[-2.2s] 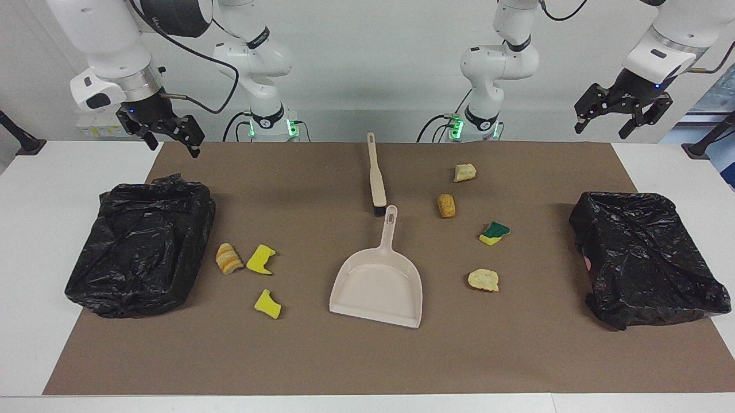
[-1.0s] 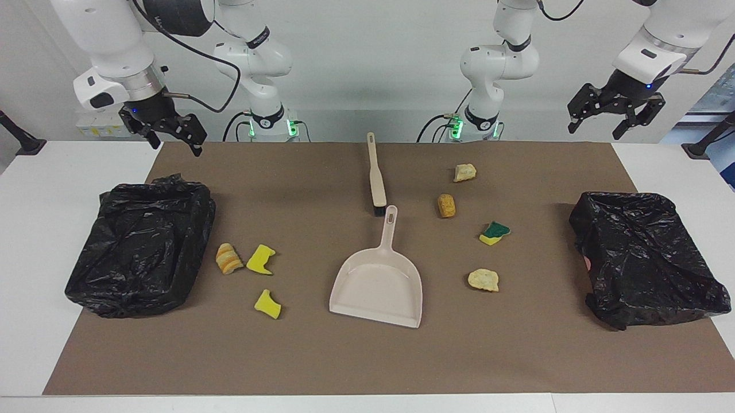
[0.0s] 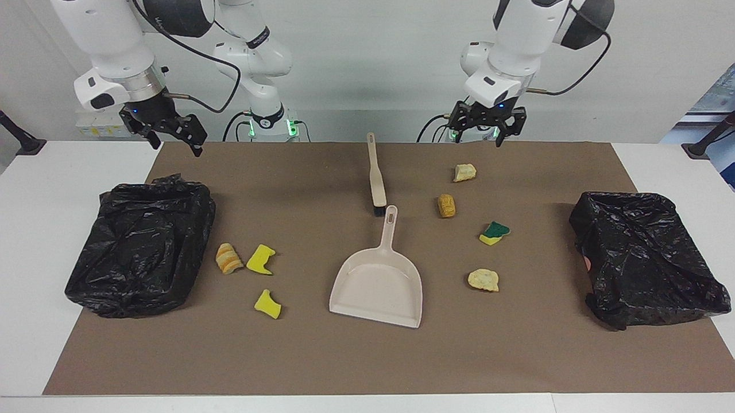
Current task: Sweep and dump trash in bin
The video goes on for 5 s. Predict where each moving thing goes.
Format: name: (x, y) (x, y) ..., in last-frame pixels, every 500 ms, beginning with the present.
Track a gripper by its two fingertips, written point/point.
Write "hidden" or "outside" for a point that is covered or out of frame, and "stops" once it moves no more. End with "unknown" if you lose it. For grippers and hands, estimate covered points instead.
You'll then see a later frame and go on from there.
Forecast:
beige hand brush: (377, 179) (377, 179) (377, 179) (377, 179) (377, 179) (377, 179) (376, 179) (381, 175) (416, 174) (460, 169) (475, 163)
robot's left gripper: (461, 140)/(499, 144) (405, 147)/(438, 149) (373, 150)/(403, 151) (364, 157)/(391, 158) (364, 157)/(391, 159) (361, 159)/(388, 160) (367, 161)/(381, 162) (371, 159)/(379, 159) (406, 152)/(414, 151) (445, 148)/(453, 145) (459, 144)/(465, 138)
robot's right gripper: (159, 147)/(197, 154) (159, 147)/(197, 154) (159, 147)/(197, 154) (159, 147)/(197, 154) (159, 147)/(197, 154) (159, 147)/(197, 154) (158, 147)/(197, 154) (158, 149)/(197, 155) (205, 179)/(243, 183) (291, 204)/(326, 210) (342, 217)/(374, 225)

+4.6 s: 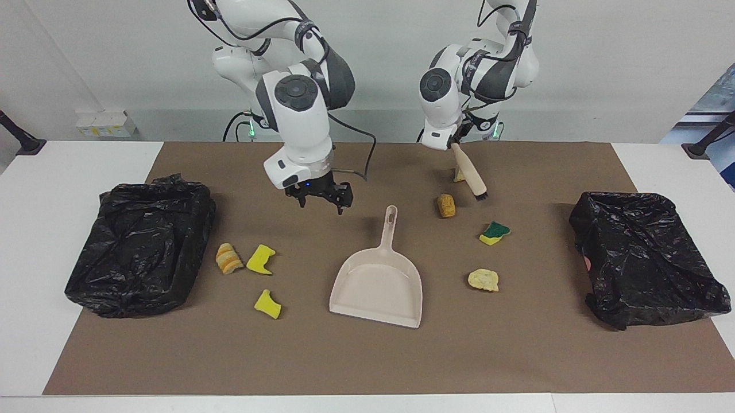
beige hand brush: (467, 168) (477, 162) (478, 161) (471, 172) (471, 190) (489, 201) (522, 207) (538, 229) (538, 246) (517, 247) (485, 240)
beige dustpan: (378, 281) (378, 281) (378, 281) (378, 281) (379, 279) (370, 273) (345, 260) (340, 243) (345, 229) stops
pale bread chunk: (464, 172) (464, 172) (464, 173) (463, 183) (459, 203) (456, 212) stops
green and yellow sponge piece: (494, 233) (494, 233) (494, 233) (494, 233) (495, 238) (502, 248) (514, 255) (523, 268) (516, 274) (491, 270) (455, 258)
pale bread slice: (483, 280) (483, 280) (483, 280) (483, 280) (483, 280) (483, 280) (483, 280) (483, 280) (483, 280) (473, 281) (454, 282)
robot's left gripper: (449, 147)/(456, 143) (460, 143)/(466, 137) (450, 148)/(455, 142) (445, 161)/(449, 155) (442, 181)/(447, 176) (469, 179)/(475, 176) (507, 183)/(515, 181) (531, 207)/(539, 207) (536, 222)/(546, 223) (525, 224)/(535, 227) (492, 219)/(500, 223)
robot's right gripper: (305, 206)/(339, 213) (348, 220)/(379, 228) (366, 222)/(397, 228) (367, 228)/(397, 233) (375, 232)/(387, 234) (359, 227)/(370, 226) (316, 213)/(326, 209) (286, 221)/(291, 212) (295, 226)/(296, 217) stops

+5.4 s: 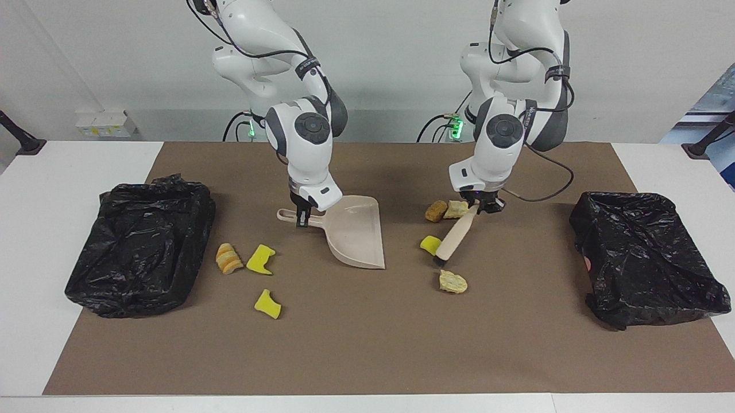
beige hand brush: (459, 227) (447, 207) (463, 197) (479, 192) (472, 196) (444, 205) (410, 204) (382, 200) (422, 224) (475, 251) (491, 262)
pale bread chunk: (456, 210) (456, 210) (456, 210) (456, 210) (453, 210) (431, 212) (395, 214) (370, 217) stops
brown bread roll: (435, 211) (435, 211) (435, 211) (435, 211) (433, 211) (414, 209) (379, 211) (350, 220) stops
green and yellow sponge piece: (431, 244) (418, 232) (432, 235) (432, 235) (432, 235) (421, 237) (389, 237) (360, 234) stops
robot's left gripper: (470, 207)/(478, 212) (456, 181)/(464, 185) (457, 171)/(465, 171) (462, 170)/(470, 167) (454, 178)/(461, 175) (431, 185)/(439, 184) (403, 186)/(411, 186) (377, 178)/(385, 179) (406, 195)/(414, 196) (475, 230)/(484, 230) (492, 237)/(501, 239)

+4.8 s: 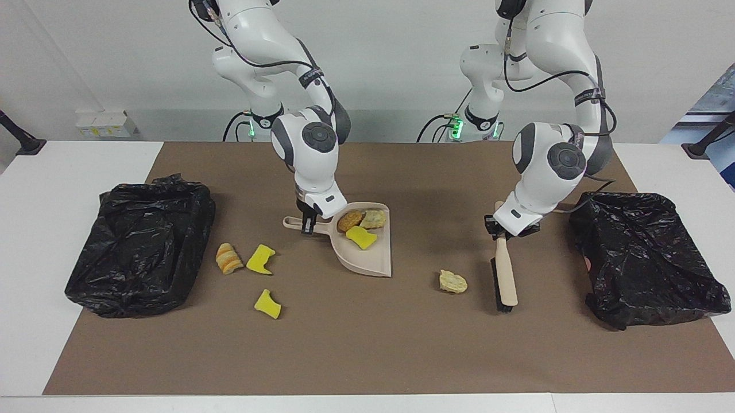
beige hand brush: (504, 265) (475, 258) (424, 230) (402, 208) (414, 185) (411, 166) (392, 153) (393, 153) (392, 152) stops
beige dustpan: (355, 236) (355, 236) (356, 237) (355, 239) (334, 241) (277, 231) (199, 220) (131, 209) (107, 214) (92, 206) (93, 200)
pale bread chunk: (373, 218) (373, 218) (374, 219) (373, 221) (353, 222) (299, 210) (224, 200) (160, 189) (143, 201) (169, 206) (179, 208)
brown bread roll: (350, 219) (350, 219) (352, 220) (350, 222) (329, 224) (272, 213) (196, 203) (129, 189) (115, 195) (148, 200) (154, 203)
green and yellow sponge piece: (361, 236) (361, 236) (361, 237) (360, 240) (339, 242) (284, 232) (207, 223) (140, 208) (119, 215) (130, 216) (127, 215)
pale bread slice: (452, 281) (450, 280) (402, 266) (373, 260) (351, 263) (298, 254) (220, 243) (151, 230) (137, 240) (145, 231) (136, 231)
robot's left gripper: (495, 238)/(504, 239) (474, 232)/(482, 234) (425, 204)/(432, 208) (404, 189)/(412, 192) (419, 158)/(428, 160) (405, 144)/(413, 144) (383, 136)/(390, 136) (384, 136)/(391, 136) (383, 134)/(390, 134) (382, 134)/(392, 134) (378, 148)/(397, 148)
robot's right gripper: (307, 236)/(309, 227) (307, 235)/(309, 226) (309, 236)/(310, 227) (308, 237)/(310, 228) (289, 240)/(291, 231) (224, 234)/(226, 223) (136, 225)/(139, 214) (61, 205)/(65, 194) (30, 195)/(37, 185) (21, 182)/(26, 171) (9, 166)/(16, 156)

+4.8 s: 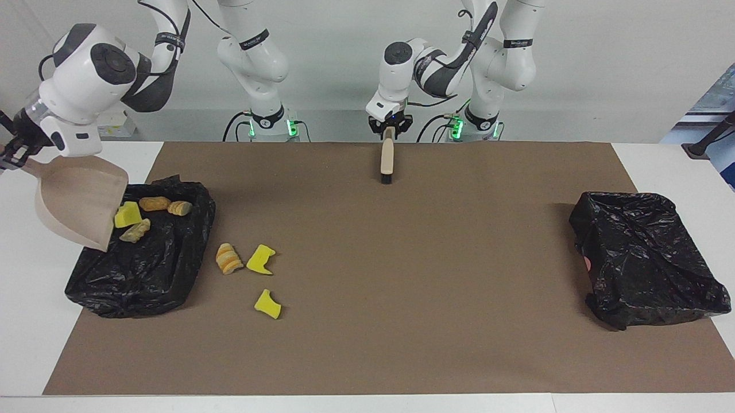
beige dustpan: (76, 198) (127, 204) (170, 218) (237, 234) (310, 251) (365, 262) (380, 265) stops
green and yellow sponge piece: (127, 215) hidden hidden hidden (160, 234) stops
robot's left gripper: (380, 140)/(394, 139) (390, 167)/(419, 169) (451, 177)/(485, 182) (493, 158)/(532, 164) (521, 149)/(562, 156) (539, 150)/(580, 154) (556, 151)/(597, 154) stops
robot's right gripper: outside/(6, 154) (53, 180)/(61, 170) (120, 178)/(131, 171) (206, 181)/(219, 178) (298, 199)/(309, 198) (368, 216)/(379, 217) (372, 219)/(390, 220) (372, 196)/(403, 198) (385, 160)/(414, 163) (380, 126)/(407, 129) (380, 122)/(405, 126)

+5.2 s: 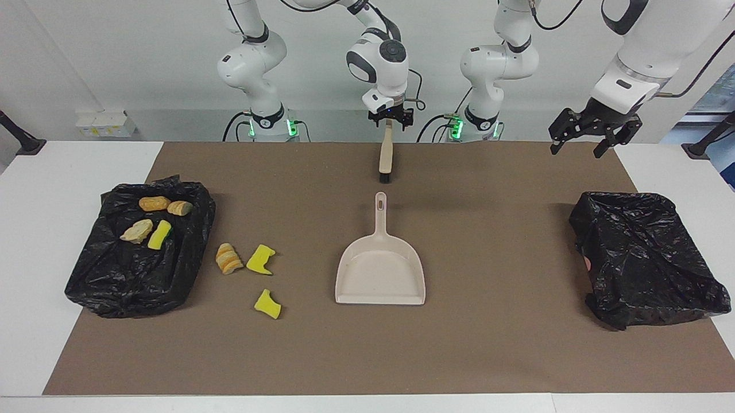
beige hand brush: (387, 149) (385, 148) (382, 150) (360, 145) (315, 174) (268, 204) (229, 235) (217, 259) (223, 260) (245, 257) (273, 251)
striped croissant piece: (229, 258) (229, 258) (229, 258) (229, 258) (229, 258) (229, 258) (229, 258) (229, 258) (232, 257) (248, 253) (279, 248)
curved yellow sponge piece: (261, 259) (261, 259) (261, 259) (261, 259) (261, 259) (261, 259) (261, 259) (261, 259) (261, 259) (271, 257) (301, 250)
robot's left gripper: (556, 151)/(596, 154) (556, 151)/(596, 154) (556, 151)/(596, 154) (540, 151)/(581, 155) (470, 171)/(509, 178) (410, 191)/(445, 197) (368, 205)/(400, 210) (370, 212)/(401, 216) (370, 217)/(400, 221) (376, 220)/(393, 222) (384, 222)/(394, 224)
robot's right gripper: (379, 126)/(403, 130) (387, 130)/(394, 131) (387, 131)/(393, 133) (370, 119)/(378, 121) (323, 148)/(331, 151) (271, 177)/(279, 179) (219, 205)/(229, 207) (209, 229)/(218, 230) (215, 230)/(224, 230) (242, 227)/(251, 227) (270, 219)/(279, 220)

